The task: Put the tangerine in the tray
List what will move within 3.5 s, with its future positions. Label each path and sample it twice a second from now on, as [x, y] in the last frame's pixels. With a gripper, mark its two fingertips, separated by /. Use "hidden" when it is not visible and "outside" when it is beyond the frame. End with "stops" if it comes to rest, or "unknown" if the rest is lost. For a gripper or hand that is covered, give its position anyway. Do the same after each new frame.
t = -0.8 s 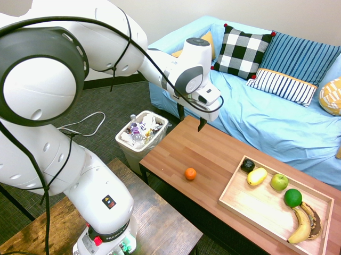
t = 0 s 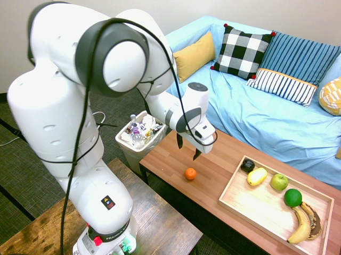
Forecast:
orange tangerine: [190, 174] [190, 174] [190, 174] [191, 173] [195, 170] [242, 181] [256, 192] [262, 203]
gripper: [195, 159]/[182, 148] [194, 176]/[183, 165] [196, 181]/[186, 169] [194, 180]/[185, 170] [197, 175]/[192, 169] [241, 184]/[235, 177] [272, 204]/[266, 196] [267, 211]/[261, 203]

